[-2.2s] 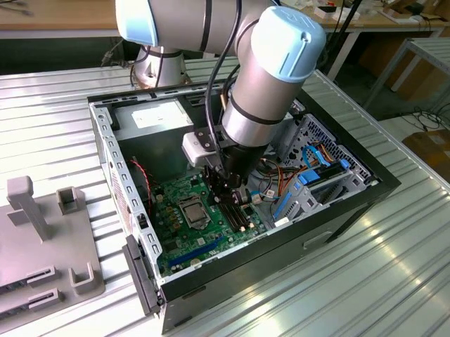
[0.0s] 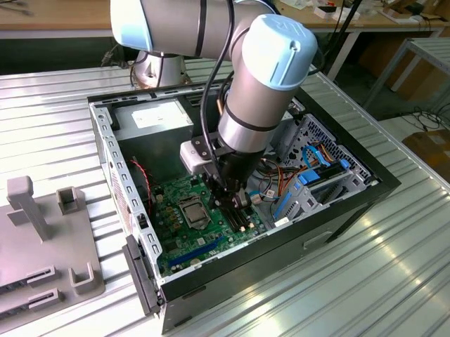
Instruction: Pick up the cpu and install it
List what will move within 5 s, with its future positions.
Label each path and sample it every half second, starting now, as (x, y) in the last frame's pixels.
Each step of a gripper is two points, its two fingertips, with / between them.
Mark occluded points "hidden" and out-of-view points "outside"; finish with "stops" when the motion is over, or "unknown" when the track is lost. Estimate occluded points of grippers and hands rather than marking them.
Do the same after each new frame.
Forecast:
metal CPU socket lever: (205, 200) (205, 201) (205, 203) (205, 204) (205, 206) (205, 207) (205, 208) (205, 209) stops
gripper: (214, 206)/(214, 206) (214, 207)/(214, 207) (213, 209)/(213, 209) (214, 211)/(214, 211) (214, 212)/(214, 212) (212, 213)/(212, 213) (212, 213)/(212, 213) stops

